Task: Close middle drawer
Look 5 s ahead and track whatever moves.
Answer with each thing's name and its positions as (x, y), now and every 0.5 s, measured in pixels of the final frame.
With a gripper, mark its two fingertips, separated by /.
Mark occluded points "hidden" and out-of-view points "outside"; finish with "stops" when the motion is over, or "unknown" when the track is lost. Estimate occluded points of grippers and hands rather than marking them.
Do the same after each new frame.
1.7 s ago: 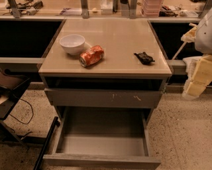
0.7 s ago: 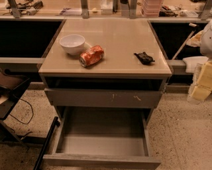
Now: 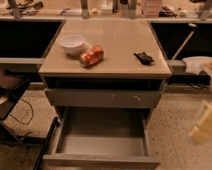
robot gripper: (202, 66)/(191, 140) outside outside (198, 136)/(189, 169) (180, 150)/(176, 169) (178, 156)/(173, 169) outside outside outside outside (134, 169)/(132, 169)

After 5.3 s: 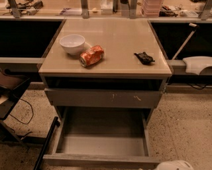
gray wooden drawer: (103, 135) (103, 135) (103, 135) (103, 131) (103, 129) (103, 127) (103, 125) (103, 120) (104, 117) (104, 113) (104, 110)
robot gripper: (139, 169)/(136, 169) outside outside (134, 165)/(131, 169) (132, 162)/(128, 169) (128, 157)/(125, 169) (124, 151)/(122, 169) (122, 143)/(120, 169) (119, 139)/(118, 169) (119, 134)/(116, 167) (117, 130)/(114, 163)

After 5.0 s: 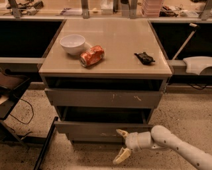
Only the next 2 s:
gray wooden drawer: (104, 110) (104, 109) (104, 106) stops
robot gripper: (117, 130)/(114, 163) (118, 123)/(116, 151) (121, 111)/(116, 139) (124, 108)/(116, 135) (125, 110)/(116, 138)

